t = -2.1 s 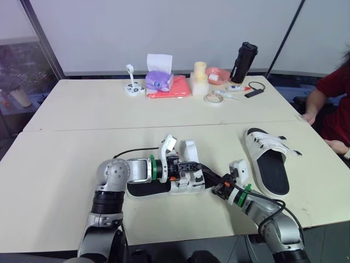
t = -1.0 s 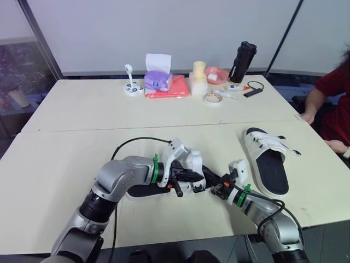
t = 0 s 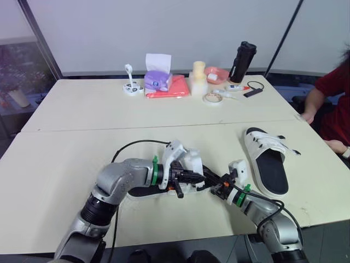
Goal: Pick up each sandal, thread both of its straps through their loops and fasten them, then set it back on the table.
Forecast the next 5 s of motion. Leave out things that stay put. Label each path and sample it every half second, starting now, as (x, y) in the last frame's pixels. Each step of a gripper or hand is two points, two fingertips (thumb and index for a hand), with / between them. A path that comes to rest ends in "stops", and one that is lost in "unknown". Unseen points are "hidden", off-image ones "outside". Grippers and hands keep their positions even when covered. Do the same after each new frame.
left gripper: (206, 178)/(204, 178) (199, 170)/(197, 172) (201, 172)/(199, 172) (203, 176)/(201, 176) (203, 183)/(201, 182) (203, 185)/(201, 183) (202, 185)/(200, 183) (202, 188)/(197, 180) (202, 187)/(191, 167) (202, 178)/(195, 168) (202, 169)/(199, 169)

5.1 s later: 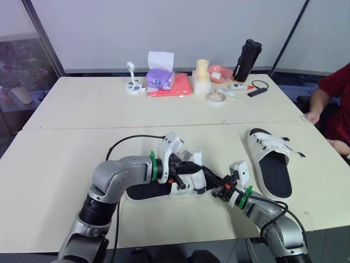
left gripper: (202, 167)/(200, 169) (207, 174)/(204, 175) (204, 177)/(202, 177) (206, 176)/(202, 174) (207, 175)/(195, 167) (203, 181)/(198, 177) (203, 186)/(199, 180) (203, 194)/(195, 179) (199, 203)/(189, 182) (200, 208)/(189, 186) (201, 224)/(192, 202)

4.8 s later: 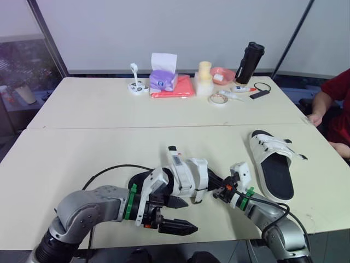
white and black strap sandal: (177, 180) (178, 176) (179, 173) (179, 171) (178, 170) (177, 170) stops
left gripper: (198, 229)/(189, 205) (206, 218)/(197, 198) (207, 202)/(200, 193) (204, 206)/(199, 201) (204, 195)/(201, 193) (209, 162)/(206, 163) (206, 149)/(201, 146) (198, 150)/(191, 138) (200, 147)/(198, 148) (207, 142)/(205, 144) (198, 145)/(195, 144)
human hand on the left: (315, 126)/(307, 120) (315, 126)/(307, 120) (316, 127)/(308, 121) (314, 126)/(306, 120) (312, 125)/(304, 119) (311, 124)/(303, 118) (309, 123)/(301, 117) stops
human hand on the right: (329, 142)/(334, 148) (330, 144)/(335, 150) (331, 145)/(336, 151) (329, 143)/(333, 149) (327, 141)/(332, 148) (326, 142)/(331, 148) (325, 141)/(330, 148) (324, 140)/(328, 146) (324, 140)/(328, 146) (324, 140)/(328, 146) (321, 137)/(326, 144)

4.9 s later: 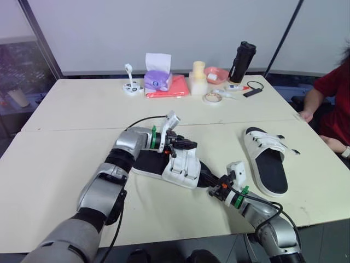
white and black strap sandal: (175, 168) (175, 169) (181, 167) (182, 166) (185, 165) (189, 165) (194, 166) (200, 135) (198, 113) (184, 119) (171, 124)
left gripper: (197, 144)/(195, 145) (200, 150)/(192, 137) (181, 149)/(172, 142) (184, 165)/(177, 156) (192, 165)/(186, 159) (199, 161)/(194, 160) (202, 159)/(198, 162) (208, 127)/(205, 132) (206, 106)/(202, 109) (191, 113)/(181, 112) (175, 121)/(160, 115)
right gripper: (200, 172)/(199, 177) (200, 172)/(199, 177) (216, 163)/(217, 166) (232, 154)/(233, 156) (233, 154)/(234, 157) (231, 157)/(232, 159) (230, 159)/(231, 161) (229, 159)/(230, 161) (228, 159)/(229, 161) (226, 160)/(227, 162) (225, 161)/(226, 163)
human hand on the left: (307, 122)/(299, 116) (307, 122)/(299, 116) (325, 122)/(317, 115) (328, 120)/(320, 114) (329, 120)/(320, 114) (329, 121)/(321, 114) (329, 121)/(321, 114) (330, 120)/(322, 113) (330, 119)/(322, 113) (328, 118)/(320, 112) (325, 118)/(318, 112)
human hand on the right: (320, 136)/(326, 144) (322, 139)/(327, 145) (341, 141)/(345, 147) (344, 140)/(348, 146) (345, 141)/(349, 146) (346, 142)/(349, 146) (346, 142)/(349, 146) outside outside outside (341, 136)/(346, 142)

